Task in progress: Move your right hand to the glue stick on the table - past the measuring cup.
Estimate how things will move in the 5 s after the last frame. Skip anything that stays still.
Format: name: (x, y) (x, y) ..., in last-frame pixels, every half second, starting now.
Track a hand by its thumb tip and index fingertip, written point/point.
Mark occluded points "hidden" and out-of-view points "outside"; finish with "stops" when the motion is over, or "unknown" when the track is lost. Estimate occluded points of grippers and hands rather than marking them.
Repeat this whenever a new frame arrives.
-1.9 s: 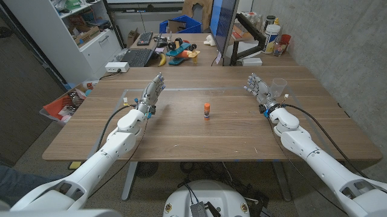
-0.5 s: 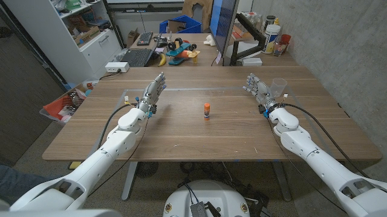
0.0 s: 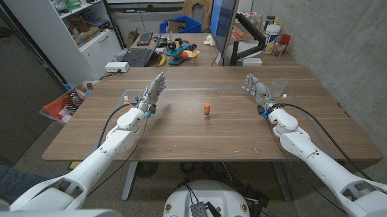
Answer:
right robot hand: (242, 87)/(249, 74) (241, 86)/(248, 73) (240, 85)/(247, 72) (239, 83)/(246, 70) (237, 81)/(244, 69) (236, 79)/(241, 68) (233, 79)/(238, 67) (231, 78)/(235, 66) (230, 76)/(232, 65) (228, 75)/(229, 64) (225, 74)/(225, 63)

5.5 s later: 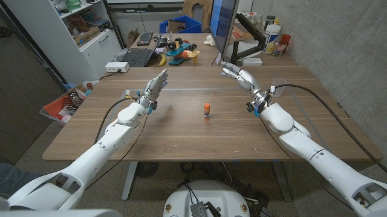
right robot hand: (221, 74)/(221, 63) (219, 73)/(218, 63) (214, 73)/(214, 64) (209, 74)/(208, 64) (204, 76)/(203, 66) (201, 79)/(200, 68) (199, 81)/(197, 70) (197, 83)/(196, 71) (196, 86)/(195, 73) (194, 89)/(193, 76) (192, 92)/(191, 79)

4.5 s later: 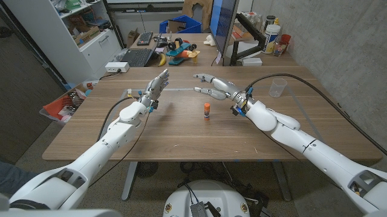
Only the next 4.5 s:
right robot hand: (194, 89)/(193, 76) (192, 92)/(191, 79) (191, 94)/(190, 81) (190, 96)/(189, 83) (189, 98)/(189, 85) (189, 100)/(188, 87) (189, 102)/(188, 88) (189, 103)/(188, 90) stops

